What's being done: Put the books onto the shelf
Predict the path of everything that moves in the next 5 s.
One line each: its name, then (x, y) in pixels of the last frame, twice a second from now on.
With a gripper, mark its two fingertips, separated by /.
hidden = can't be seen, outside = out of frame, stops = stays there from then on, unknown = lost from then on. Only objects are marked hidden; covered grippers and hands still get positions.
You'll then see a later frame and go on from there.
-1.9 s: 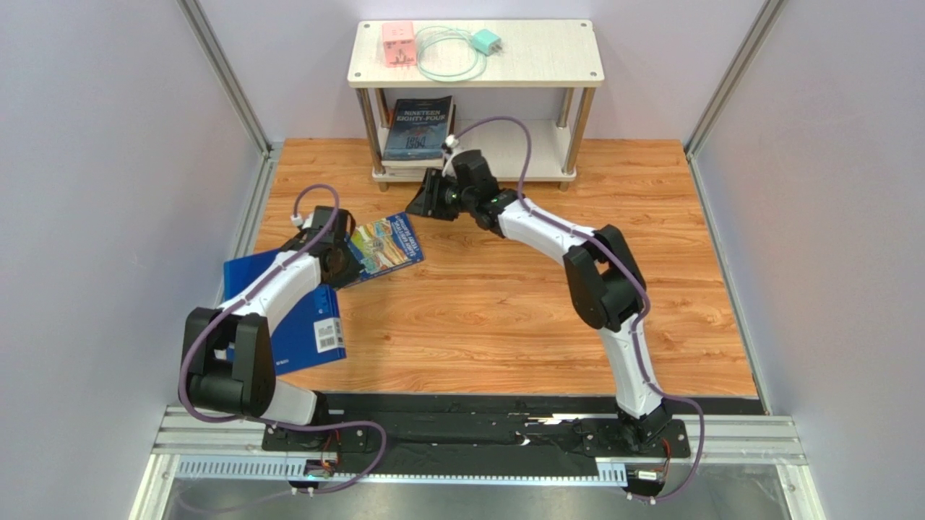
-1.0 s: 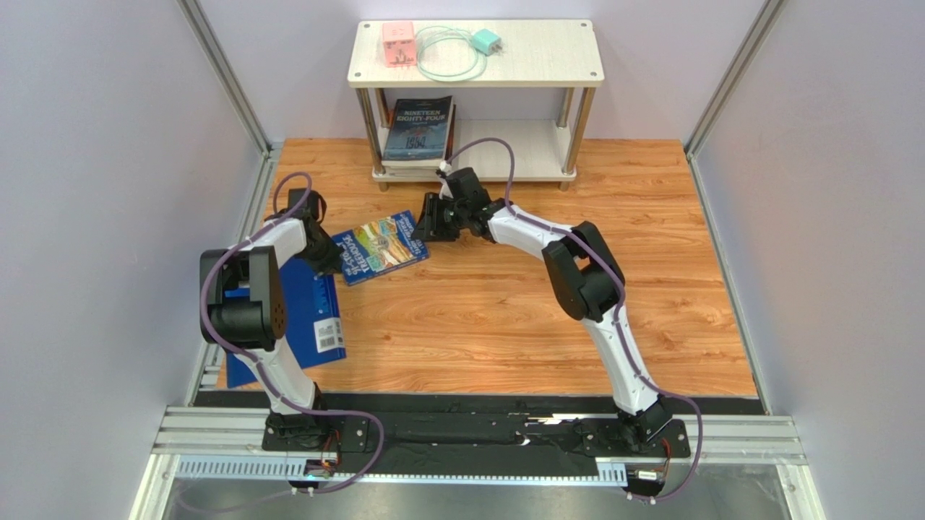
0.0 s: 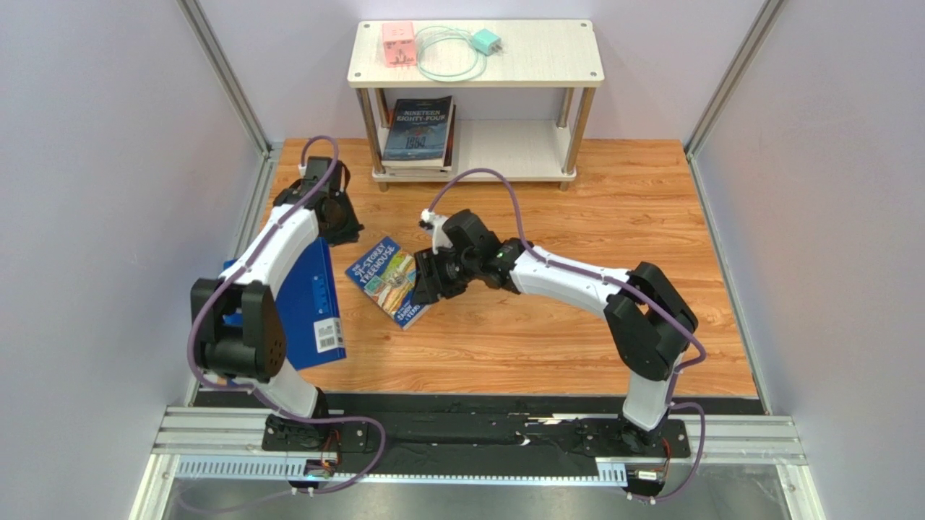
colorful Treehouse paperback book: (392, 282) (399, 283) (400, 282) (400, 277) (400, 274) (401, 275) (410, 276) (427, 244) (429, 229) (425, 235) (428, 227)
robot's left gripper: (356, 240)/(356, 240) (364, 304)/(364, 304) (377, 311)/(377, 311) (374, 309)/(374, 309) (375, 306)/(375, 306) (375, 304)/(375, 304) (370, 278)/(380, 274) (381, 266)/(401, 256) (397, 247)/(413, 240) (408, 234)/(420, 229) (426, 225)/(431, 224)
robot's right gripper: (413, 302)/(427, 297) (411, 263)/(427, 260) (408, 271)/(421, 270) (402, 262)/(412, 262) (397, 259)/(407, 259) (404, 272)/(412, 271) (415, 274)/(416, 274) (444, 231)/(445, 232) (443, 238)/(444, 238) (438, 235)/(438, 235) (436, 248)/(450, 249)

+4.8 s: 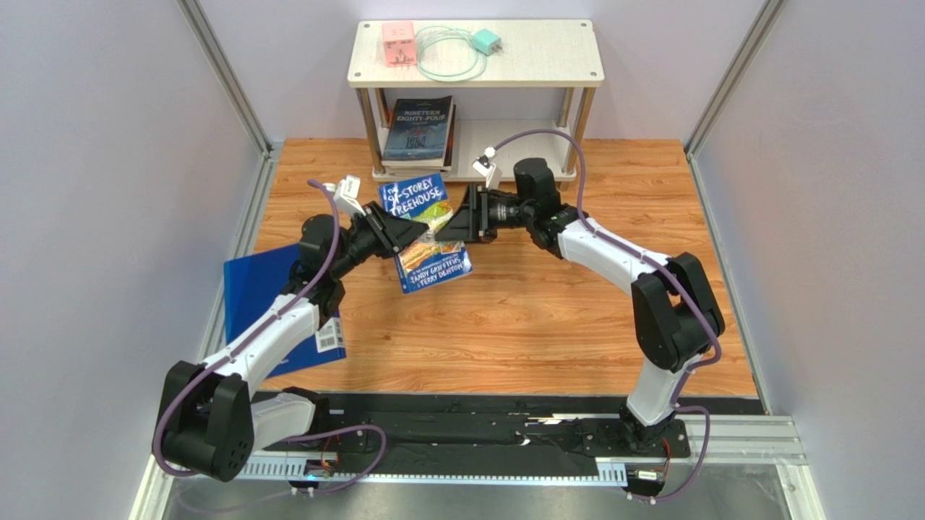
colorful Treehouse paperback book: (425, 233) (434, 215) (438, 212) (403, 211) (390, 213) (405, 203) (420, 183) (422, 161) (428, 142) (430, 124) (417, 122)
robot's left gripper: (422, 226)/(426, 225) (433, 208)/(437, 208) (438, 205)/(442, 204) (410, 198)/(416, 195) (358, 215)/(366, 209) (315, 227)/(347, 212) (317, 260)/(348, 248) (320, 269)/(351, 258) (323, 271)/(354, 261) (327, 272)/(357, 262) (330, 272)/(360, 262)
robot's right gripper: (435, 238)/(443, 241) (456, 253)/(466, 254) (459, 256)/(460, 256) (448, 242)/(449, 242) (421, 230)/(422, 231) (454, 206)/(456, 207) (451, 200)/(453, 202) (450, 175)/(451, 177) (448, 158)/(450, 160) (448, 137)/(450, 140) (433, 136)/(435, 139)

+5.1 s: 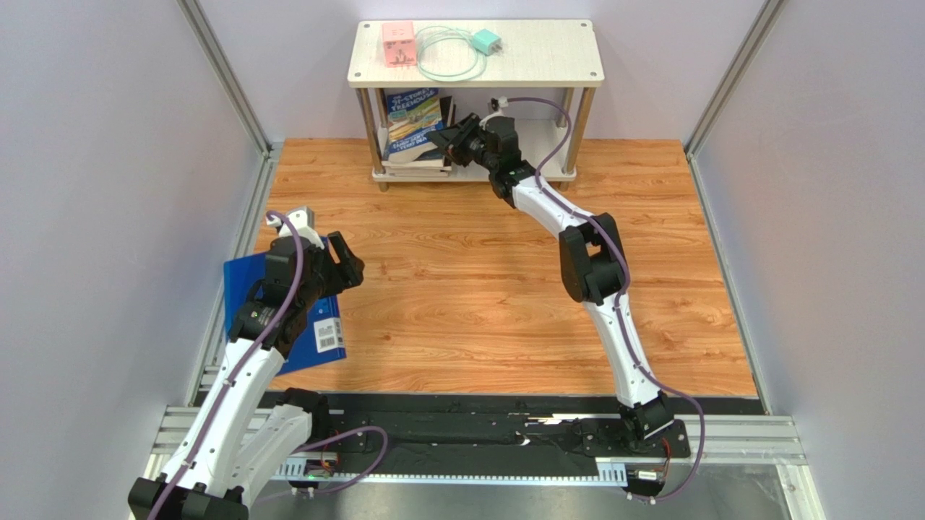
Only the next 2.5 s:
robot's right gripper: (431, 137)/(433, 140) (427, 138)/(429, 141) (431, 142)/(433, 145) (436, 144)/(438, 147) (432, 135)/(438, 142) (433, 134)/(449, 151)

